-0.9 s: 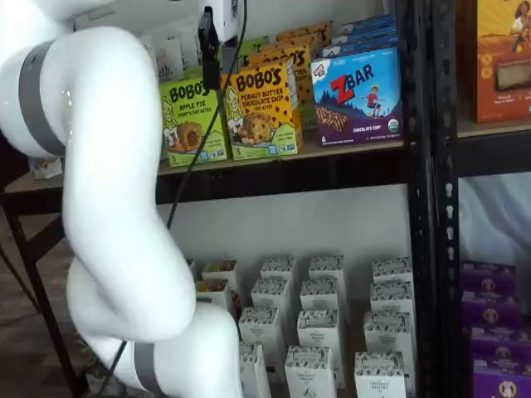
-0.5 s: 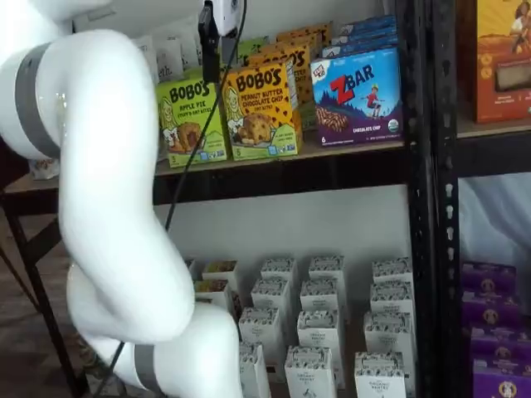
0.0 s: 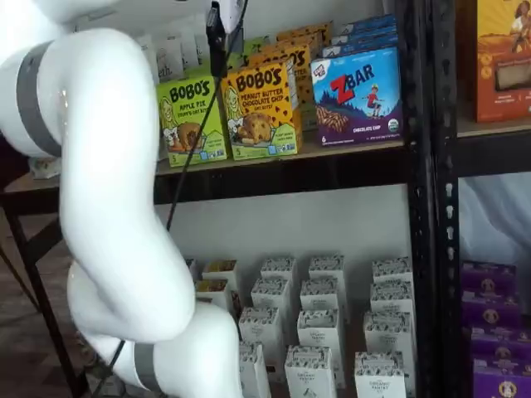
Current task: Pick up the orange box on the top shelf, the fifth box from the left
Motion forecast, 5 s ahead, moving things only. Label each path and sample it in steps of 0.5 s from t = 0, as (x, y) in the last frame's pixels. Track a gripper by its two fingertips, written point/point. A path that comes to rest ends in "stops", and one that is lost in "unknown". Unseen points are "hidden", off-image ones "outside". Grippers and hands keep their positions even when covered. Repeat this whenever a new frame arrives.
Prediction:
gripper: (219, 73)/(235, 51) (234, 73)/(247, 48) (254, 76)/(265, 51) (262, 83)/(272, 60) (261, 90)/(271, 68) (261, 97)/(271, 76) (262, 99)/(272, 77) (264, 98)/(271, 81) (266, 97)/(271, 85) stops

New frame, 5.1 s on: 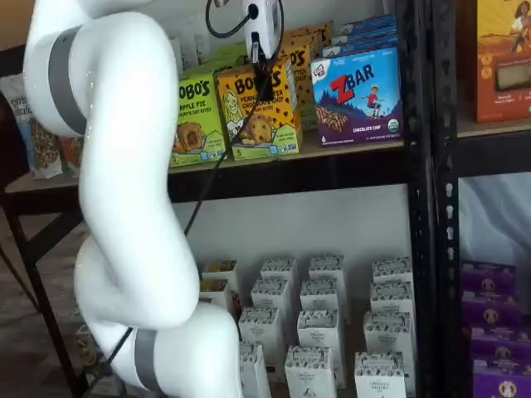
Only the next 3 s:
orange Bobo's peanut butter chocolate chip box: (261, 108) (260, 108) (258, 108) (254, 104) (244, 95) (239, 100) (235, 107)
gripper: (268, 94)/(272, 85) (268, 94)/(270, 90) (266, 94)/(268, 90) (263, 88)/(265, 84) (253, 77)/(255, 74) (245, 75)/(247, 71) (242, 86)/(245, 82)

